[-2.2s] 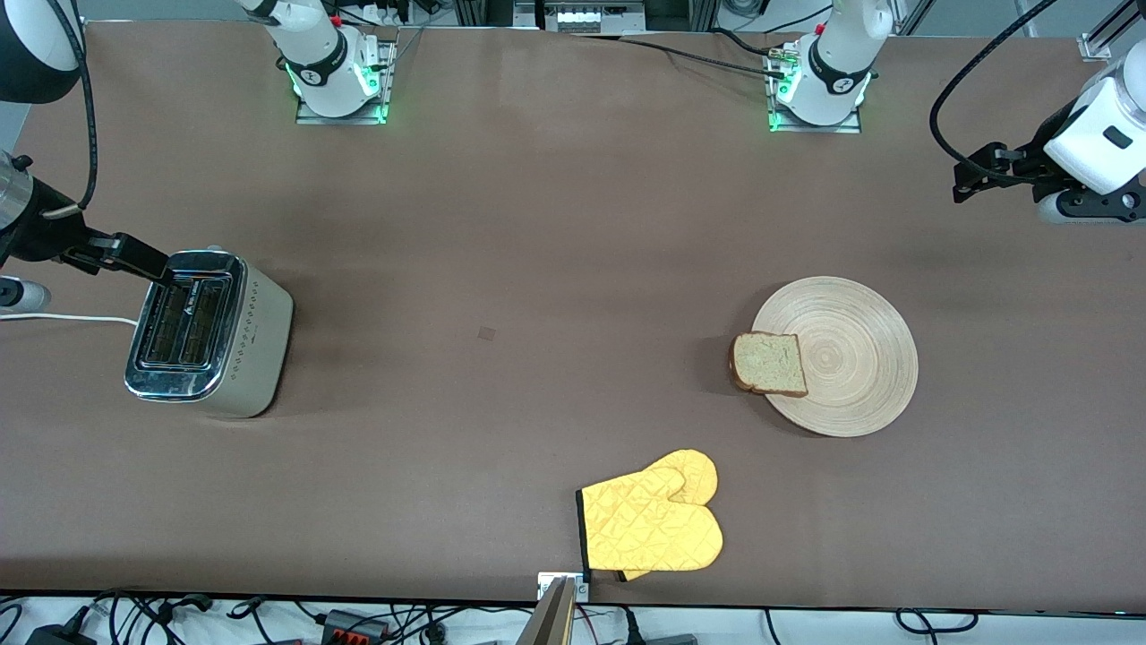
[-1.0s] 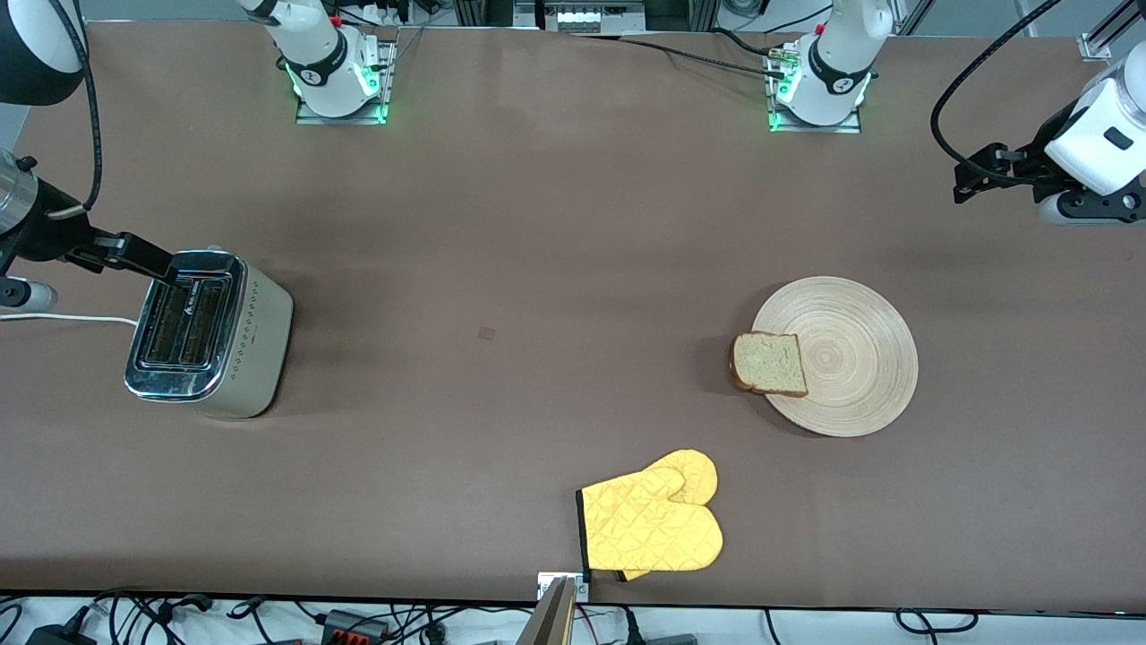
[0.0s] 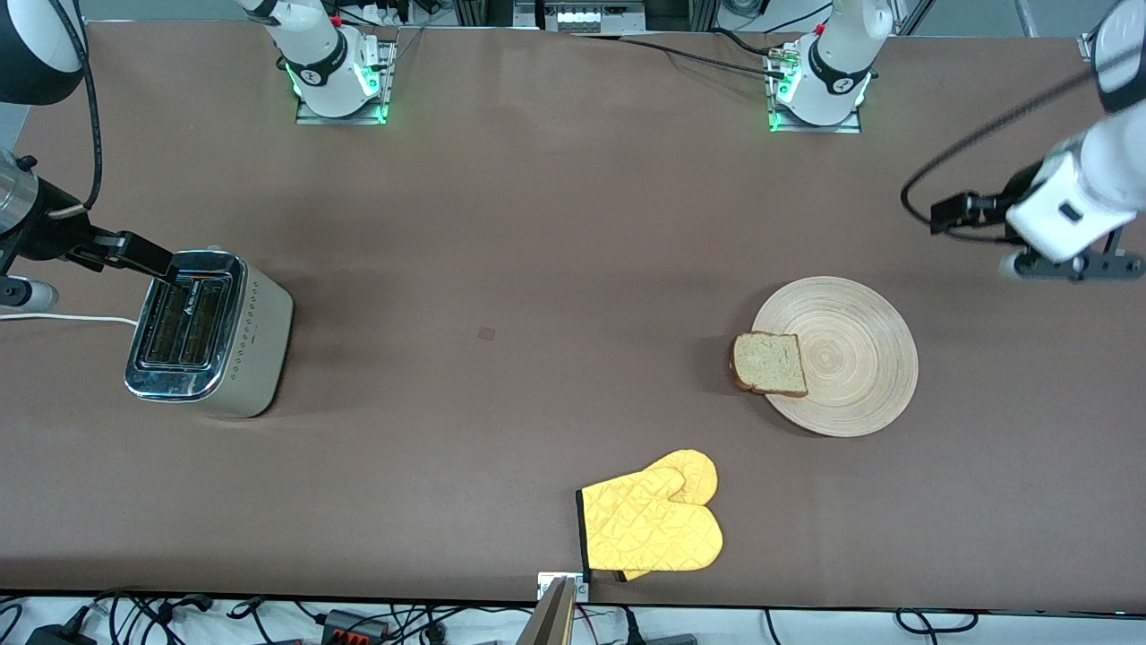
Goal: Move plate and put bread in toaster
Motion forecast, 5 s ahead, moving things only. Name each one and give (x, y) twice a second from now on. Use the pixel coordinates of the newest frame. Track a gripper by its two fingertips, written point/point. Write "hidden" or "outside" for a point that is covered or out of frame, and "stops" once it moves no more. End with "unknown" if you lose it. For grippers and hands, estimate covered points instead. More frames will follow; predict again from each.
round wooden plate: (834, 357) (834, 357) (834, 357) (834, 357) (834, 357) (829, 349) (823, 342) (798, 331) (760, 318) (700, 325) (633, 338)
slice of bread: (768, 364) (768, 364) (768, 364) (768, 364) (768, 364) (765, 364) (762, 365) (737, 351) (697, 326) (637, 335) (572, 354)
robot's left gripper: (936, 224)/(1007, 225) (949, 301)/(994, 305) (939, 339)/(954, 345) (936, 357)/(941, 366) (910, 358)/(911, 365) (899, 363)/(900, 364) (894, 359)/(894, 360) (866, 348)/(865, 349) (829, 347)/(828, 349) (761, 356)/(761, 358) (695, 360)/(695, 362)

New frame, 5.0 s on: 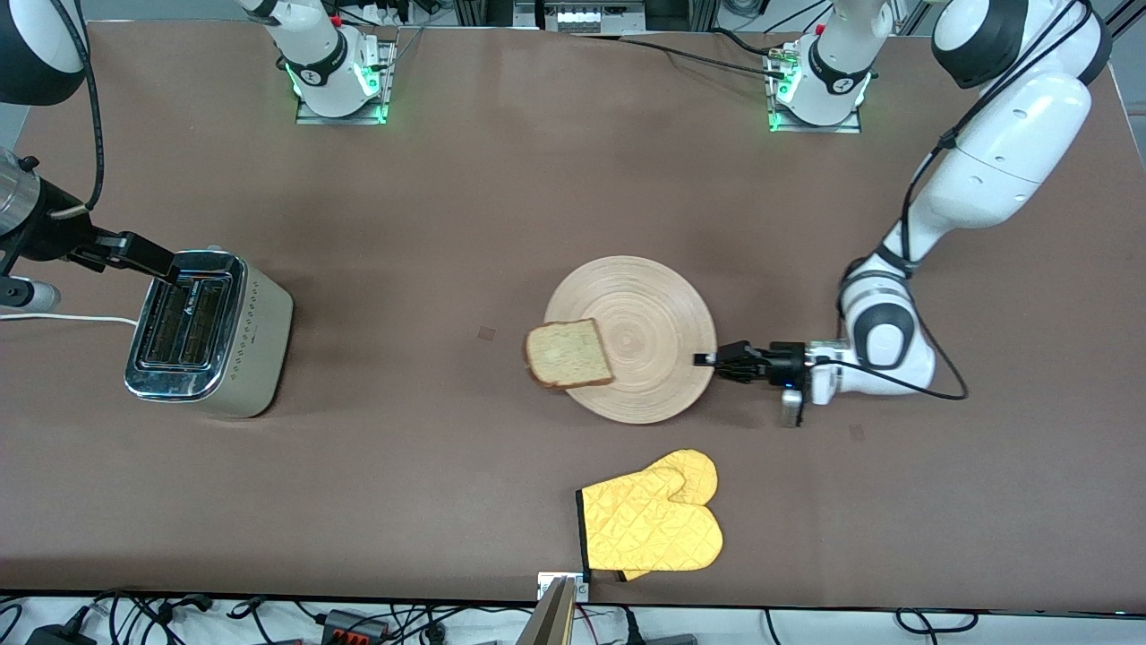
round wooden plate: (630, 339) (582, 324) (534, 310) (496, 299) stops
slice of bread: (569, 355) (523, 341) (476, 326) (439, 315) stops
robot's left gripper: (692, 360)/(693, 362) (624, 341)/(625, 343) (563, 314)/(565, 317) (556, 310)/(562, 316) (575, 321)/(593, 344) (665, 335)/(677, 368) (757, 330)/(778, 369) (841, 315)/(888, 349) (929, 280)/(1001, 299) (968, 254)/(1046, 266) (977, 242)/(1057, 244)
robot's right gripper: (108, 266)/(173, 277) (108, 267)/(173, 277) (116, 269)/(180, 279) (184, 262)/(244, 266) (247, 265)/(296, 270) (307, 310)/(352, 319) (353, 324)/(396, 328) (365, 323)/(404, 321) (386, 326)/(417, 317) (390, 327)/(419, 318) (405, 327)/(418, 323)

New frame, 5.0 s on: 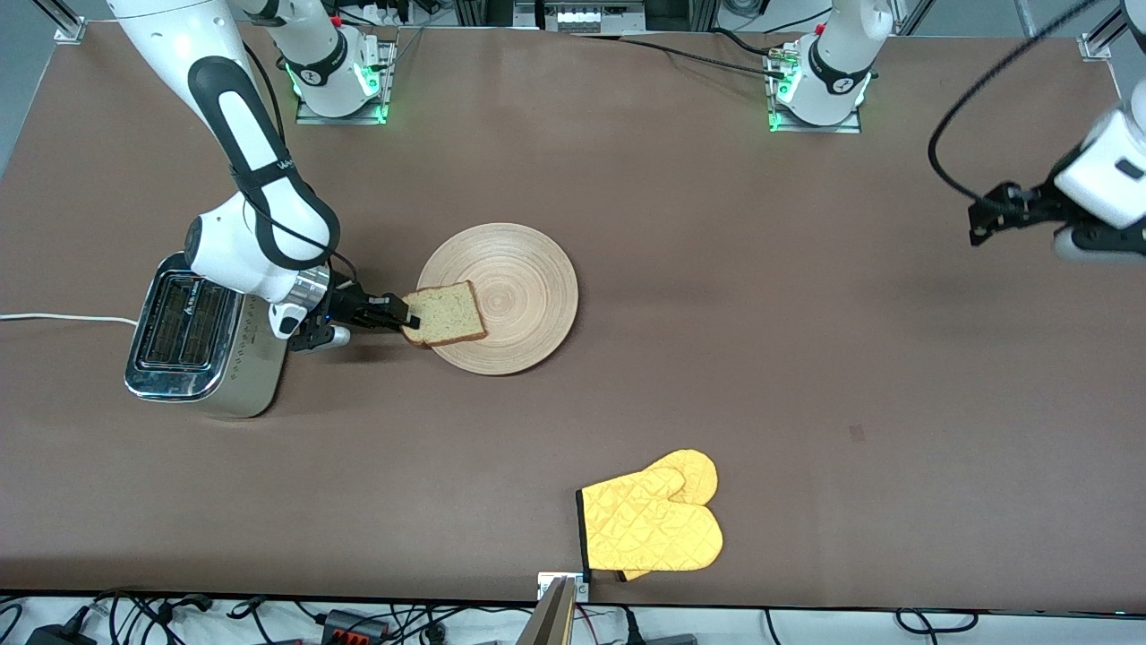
slice of bread: (442, 314) (440, 318) (401, 330) (315, 305) (250, 300) (194, 302) (146, 307) (154, 318) (164, 333) (188, 328) (197, 325)
robot's left gripper: (976, 240)/(1056, 241) (965, 212)/(1040, 215) (955, 213)/(1031, 218) (954, 214)/(1030, 220) (959, 216)/(1037, 222) (962, 228)/(1041, 234) stops
robot's right gripper: (405, 327)/(418, 323) (409, 328)/(412, 327) (366, 342)/(369, 341) (287, 314)/(291, 314) (184, 285)/(189, 285) (124, 297)/(130, 297) (112, 320)/(118, 320) (118, 332)/(124, 332) (140, 356)/(146, 356) (138, 364)/(168, 363) (124, 354)/(192, 352)

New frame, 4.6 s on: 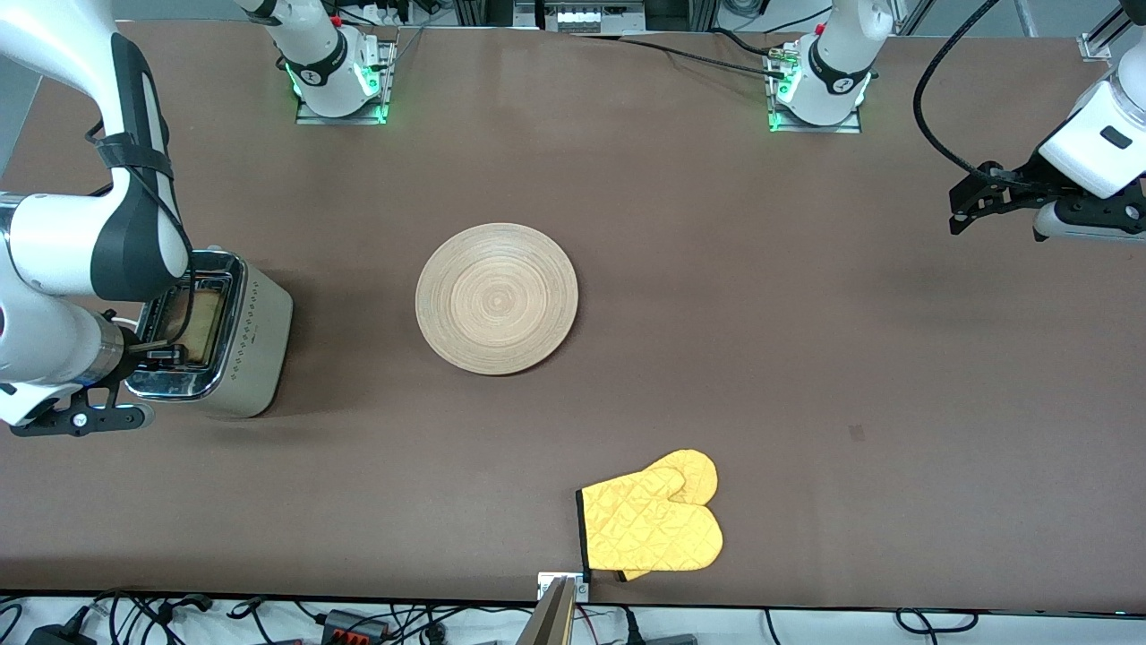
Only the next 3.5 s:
robot's right gripper: (135, 365)/(175, 363) (129, 350)/(196, 348) (100, 336)/(172, 333) (102, 312)/(173, 310) (75, 286)/(146, 286) (78, 266)/(144, 267) (83, 269)/(151, 270) (85, 265)/(154, 266)

